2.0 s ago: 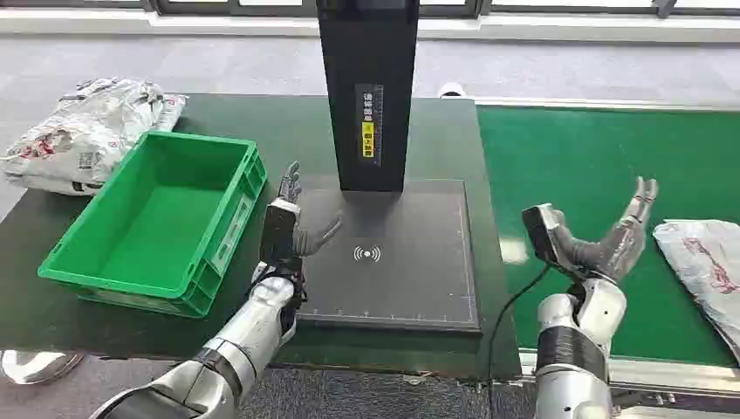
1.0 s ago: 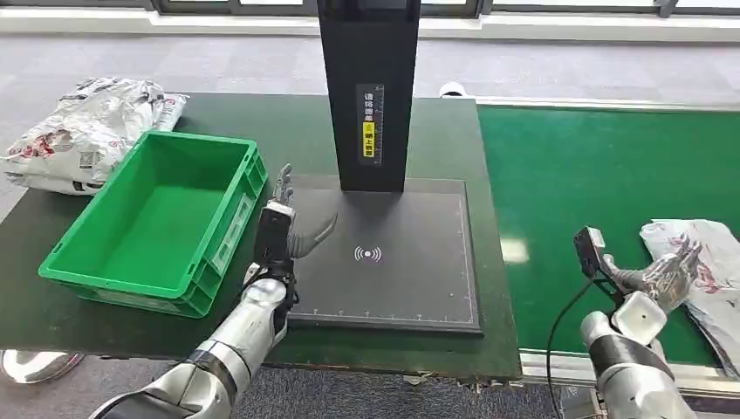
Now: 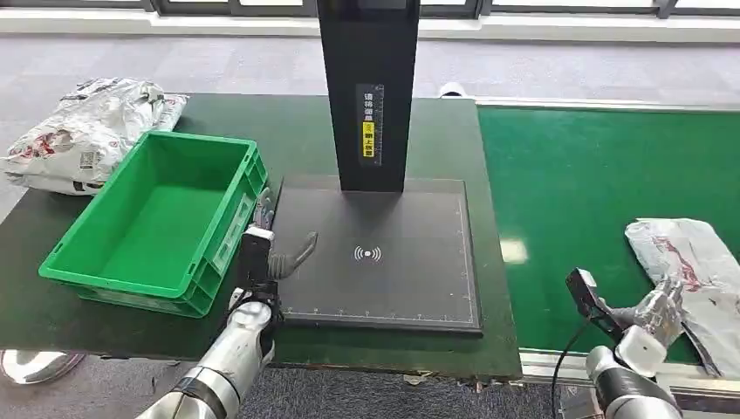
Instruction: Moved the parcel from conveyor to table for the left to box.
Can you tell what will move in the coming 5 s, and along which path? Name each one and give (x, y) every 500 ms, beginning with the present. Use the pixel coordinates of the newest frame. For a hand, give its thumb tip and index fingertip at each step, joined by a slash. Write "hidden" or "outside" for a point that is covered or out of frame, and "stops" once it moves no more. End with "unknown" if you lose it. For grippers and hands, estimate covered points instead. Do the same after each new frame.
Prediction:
slim white parcel bag with red print: (691, 291) (687, 292) (682, 292) (677, 292) (665, 290) (637, 280) (600, 256) (501, 202) (372, 208) (343, 226) (347, 233)
left robot hand: (316, 233)/(269, 189) (316, 233)/(269, 187) (318, 232)/(271, 186) (318, 231)/(270, 185) (314, 229)/(265, 185) (307, 228)/(257, 185) (300, 227)/(249, 185) (295, 221)/(242, 177) (297, 211)/(240, 162) (299, 218)/(246, 164) (303, 221)/(249, 171)
right robot hand: (601, 303)/(669, 277) (626, 308)/(691, 280) (633, 308)/(697, 277) (635, 313)/(693, 283) (632, 321)/(681, 297) (613, 305)/(652, 289) (586, 278)/(619, 266) (499, 242)/(524, 225) (360, 264)/(370, 242) (370, 286)/(386, 231) (390, 281)/(416, 209)

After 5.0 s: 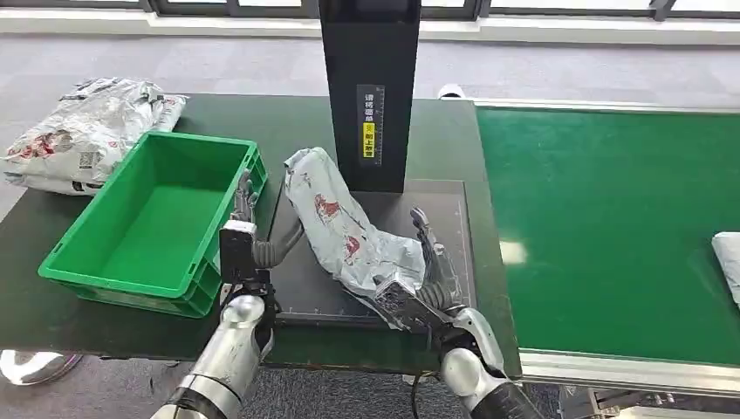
slim white parcel bag with red print: (347, 233) (350, 238) (351, 246) (352, 250) (353, 254) (328, 222) (276, 152) (214, 155) (200, 159) (199, 185) (199, 206)
plump white parcel bag: (731, 265) (728, 270) (725, 275) (722, 280) (719, 285) (716, 289) (713, 293) (708, 297) (705, 299) (700, 302) (696, 304)
left robot hand: (303, 221)/(249, 171) (296, 215)/(232, 171) (277, 213)/(215, 164) (305, 238)/(289, 182) (364, 263)/(360, 237) (355, 219)/(341, 194) (283, 128)/(258, 97) (232, 126)/(210, 100) (222, 131)/(202, 107) (228, 145)/(207, 124) (187, 155)/(149, 150)
right robot hand: (390, 281)/(416, 209) (396, 266)/(436, 197) (428, 255)/(468, 202) (443, 242)/(477, 198) (437, 229)/(468, 183) (444, 233)/(475, 187) (457, 238)/(491, 194) (464, 239)/(497, 197) (465, 240)/(498, 198) (462, 241)/(496, 198) (447, 241)/(476, 204)

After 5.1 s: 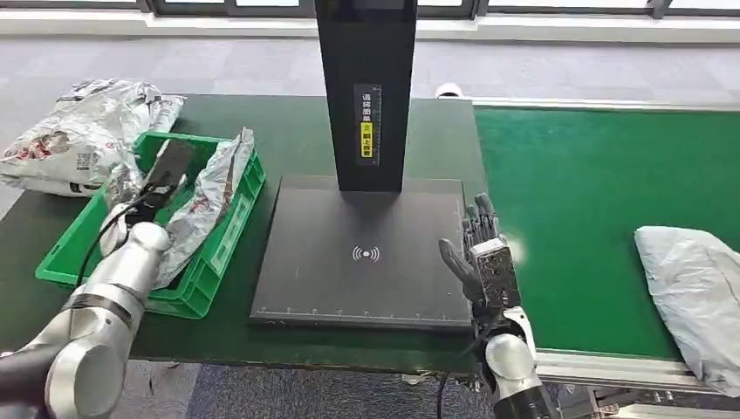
plump white parcel bag: (695, 304) (691, 305) (687, 306) (683, 307) (680, 307) (676, 307) (672, 307) (665, 305) (638, 287) (509, 189) (401, 212)
left robot hand: (177, 156)/(134, 156) (191, 148)/(153, 135) (205, 140)/(173, 113) (262, 167)/(236, 125) (349, 218)/(328, 160) (399, 252)/(380, 186) (391, 256)/(370, 194) (384, 256)/(360, 196) (374, 248)/(343, 192) (336, 213)/(293, 162) (320, 202)/(272, 152)
right robot hand: (443, 241)/(472, 206) (446, 230)/(484, 195) (449, 219)/(496, 184) (480, 224)/(539, 190) (530, 239)/(604, 207) (584, 277)/(663, 250) (627, 339)/(690, 318) (634, 337)/(689, 321) (620, 308)/(666, 300) (520, 217)/(560, 204) (408, 253)/(429, 208)

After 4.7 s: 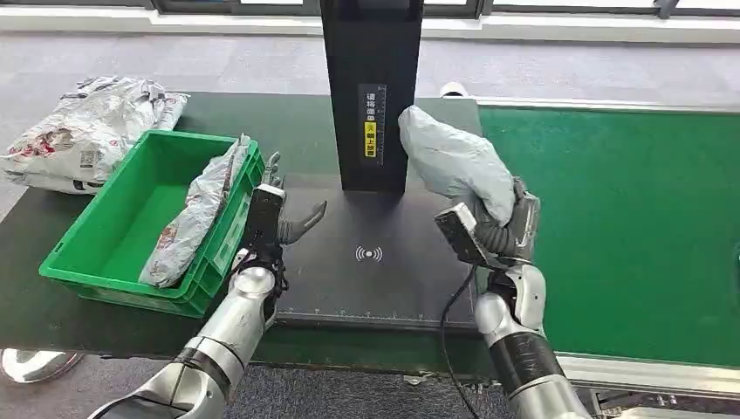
plump white parcel bag: (460, 166) (362, 243) (357, 262) (362, 263) (367, 265) (372, 266) (303, 143) (223, 153) (158, 191) (165, 207) (165, 211)
wide white parcel bag with red logo: hidden (737, 266) (733, 269) (730, 271) (726, 273) (723, 275) (720, 277) (716, 279) (713, 280) (709, 282) (705, 284)
left robot hand: (326, 201)/(279, 153) (316, 203)/(268, 152) (299, 206)/(245, 150) (324, 222)/(284, 177) (348, 238)/(323, 204) (372, 255)/(362, 230) (282, 131)/(251, 102) (213, 137)/(177, 112) (164, 172)/(128, 156) (168, 180)/(131, 174) (138, 133)/(88, 127)
right robot hand: (476, 206)/(512, 179) (362, 285)/(373, 227) (379, 274)/(400, 201) (407, 259)/(432, 198) (434, 243)/(463, 194) (461, 228)/(495, 190) (480, 242)/(513, 207) (487, 247)/(519, 215) (490, 246)/(521, 217) (490, 240)/(516, 212) (500, 259)/(513, 227)

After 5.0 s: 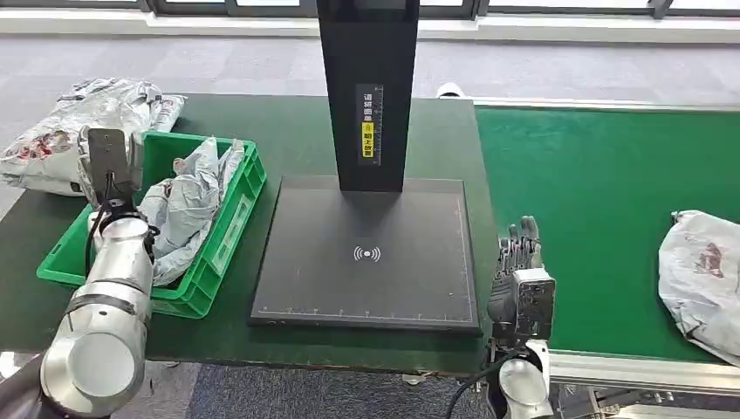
wide white parcel bag with red logo: (705, 284) (703, 286) (698, 287) (695, 288) (691, 289) (686, 291) (678, 291) (669, 291) (661, 289) (656, 289) (492, 189)
left robot hand: (138, 133)/(88, 127) (127, 105)/(81, 90) (330, 183)/(306, 123) (358, 204)/(334, 152) (365, 211)/(335, 156) (370, 218)/(336, 160) (370, 218)/(335, 162) (361, 219)/(327, 165) (353, 225)/(320, 171) (345, 227)/(312, 175) (307, 200)/(260, 152)
right robot hand: (500, 259)/(513, 227) (500, 249)/(523, 220) (472, 215)/(518, 185) (500, 219)/(572, 194) (568, 256)/(650, 232) (623, 287)/(712, 265) (629, 300)/(711, 278) (636, 320)/(696, 305) (634, 325)/(678, 324) (630, 313)/(671, 313) (489, 227)/(523, 219)

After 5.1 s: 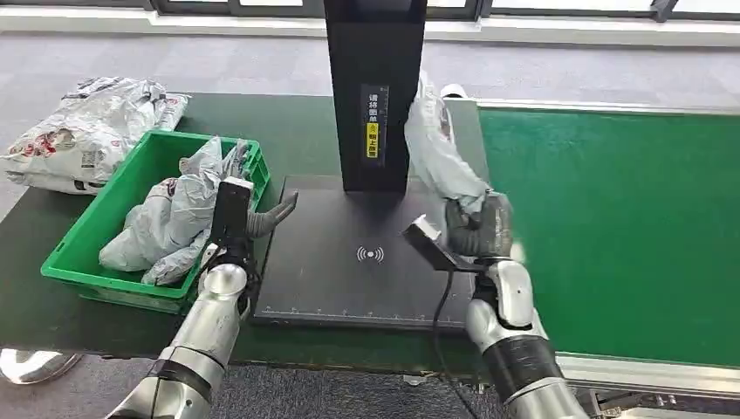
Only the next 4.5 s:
wide white parcel bag with red logo: (449, 162) (341, 243) (338, 255) (345, 272) (353, 278) (351, 273) (338, 237) (314, 187) (169, 93) (79, 179)
left robot hand: (297, 193)/(246, 146) (287, 191)/(238, 142) (288, 201)/(239, 150) (320, 233)/(290, 180) (375, 289)/(383, 243) (375, 284)/(382, 241) (360, 244)/(358, 208) (334, 185)/(318, 150) (200, 82)/(178, 50) (121, 162)/(83, 137)
right robot hand: (451, 204)/(483, 194) (348, 287)/(362, 239) (363, 281)/(373, 206) (387, 246)/(423, 180) (449, 207)/(481, 170) (451, 210)/(483, 176) (458, 223)/(492, 187) (471, 228)/(506, 191) (481, 228)/(514, 191) (474, 235)/(505, 196)

